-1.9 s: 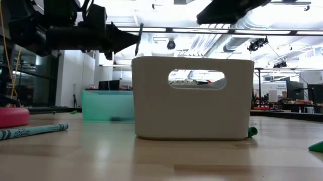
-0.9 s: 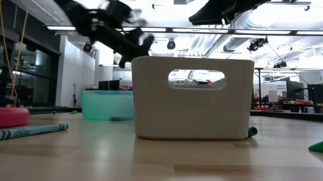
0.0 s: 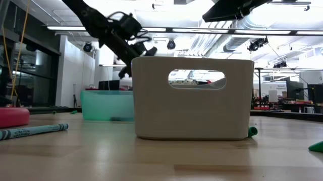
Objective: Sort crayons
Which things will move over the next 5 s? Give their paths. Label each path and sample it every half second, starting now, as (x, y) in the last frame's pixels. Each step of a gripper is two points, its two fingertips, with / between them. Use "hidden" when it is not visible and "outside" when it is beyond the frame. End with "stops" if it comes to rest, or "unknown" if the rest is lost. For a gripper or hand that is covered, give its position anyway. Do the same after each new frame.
robot's left gripper: (149, 81)/(155, 78) (144, 64)/(146, 59) (136, 34)/(135, 27) (136, 37)/(136, 31) (136, 37)/(136, 32) (137, 42)/(136, 36) stops
robot's right gripper: (203, 18)/(205, 20) (205, 23)/(207, 25) (203, 23)/(205, 26) (204, 27)/(206, 29) (230, 46)/(234, 52) outside outside outside outside outside outside

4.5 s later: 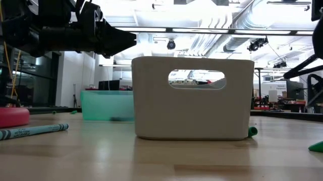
robot's left gripper: (137, 43)/(136, 38) (137, 43)/(136, 37) (137, 43)/(136, 37) (137, 43)/(136, 37) (137, 42)/(136, 37) (137, 42)/(136, 37) (137, 42)/(136, 37) (137, 42)/(136, 37) (137, 42)/(136, 38) (137, 42)/(136, 38) (135, 35)/(135, 30)

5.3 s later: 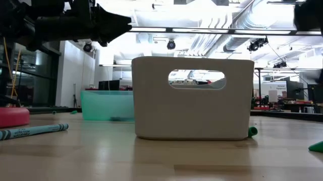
dark slim marker: hidden (239, 49) (179, 33) (181, 27) (179, 26) (180, 31) (179, 35) (176, 51) hidden hidden hidden
robot's left gripper: (132, 27)/(132, 21) (131, 18)/(129, 9) (133, 10)/outside (134, 17)/(131, 8) (133, 15)/(130, 5) (133, 15)/(130, 5) (133, 16)/(130, 6) (133, 14)/(130, 4) (134, 25)/(132, 17) stops
robot's right gripper: outside (231, 45)/(231, 45) (180, 24)/(180, 24) (181, 18)/(181, 18) (179, 19)/(179, 19) (179, 22)/(179, 22) (179, 23)/(179, 23) (170, 49)/(170, 49) (154, 68)/(156, 68) (170, 65)/(176, 65) (226, 45)/(227, 49)

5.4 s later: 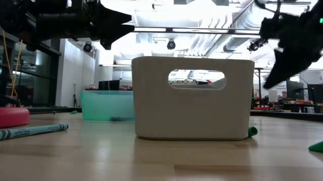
green washable marker: (30, 131) (30, 131) (30, 131) (30, 131) (30, 131) (30, 131) (30, 131) (30, 131) (33, 130) (49, 100) (120, 43)
robot's left gripper: (134, 27)/(132, 19) (134, 27)/(132, 18) (134, 28)/(132, 19) (134, 29)/(132, 21) (135, 31)/(132, 22) (120, 46)/(123, 36) (89, 83)/(94, 73) (49, 118)/(51, 114) (39, 135)/(37, 135) (51, 100)/(51, 100) (120, 44)/(120, 44)
robot's right gripper: (264, 86)/(264, 86) (255, 103)/(255, 103) (246, 100)/(246, 100) (247, 95)/(247, 95) (266, 75)/(266, 75) (253, 68)/(253, 68) (252, 71)/(252, 71) (251, 70)/(251, 70) (251, 70)/(251, 70) stops

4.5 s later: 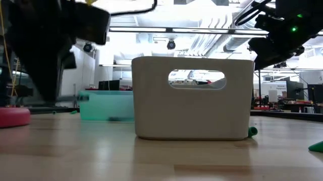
green washable marker: (49, 100) (120, 43) (156, 30) (141, 34) (138, 32) (138, 34) (138, 37) hidden hidden hidden hidden
robot's left gripper: (51, 100)/(51, 100) (120, 44)/(120, 44) (158, 29)/(158, 28) (139, 35)/(139, 35) (139, 30)/(139, 30) (140, 32)/(140, 32) (138, 40)/(138, 40) (149, 71)/(149, 71) (150, 79)/(153, 77) (142, 60)/(145, 55) (115, 52)/(115, 52)
robot's right gripper: (251, 70)/(251, 70) (249, 68)/(249, 68) (248, 69)/(248, 69) (214, 64)/(214, 64) (200, 49)/(200, 49) (204, 49)/(204, 49) stops

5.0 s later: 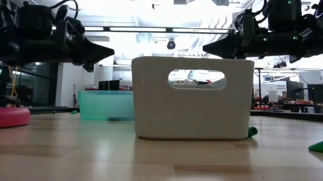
robot's left gripper: (115, 52)/(115, 52) (101, 46)/(101, 46) (82, 48)/(82, 48) (78, 43)/(78, 43) (78, 46)/(78, 46) (78, 46)/(78, 46) (78, 44)/(78, 44) (77, 36)/(77, 36) stops
robot's right gripper: (203, 49)/(203, 49) (203, 56)/(203, 56) (203, 56)/(203, 56) (205, 51)/(205, 51) (236, 18)/(236, 18) (248, 54)/(248, 54) (247, 77)/(247, 77) (249, 42)/(249, 42) (249, 42)/(249, 42) (249, 44)/(249, 44) (249, 47)/(249, 47)

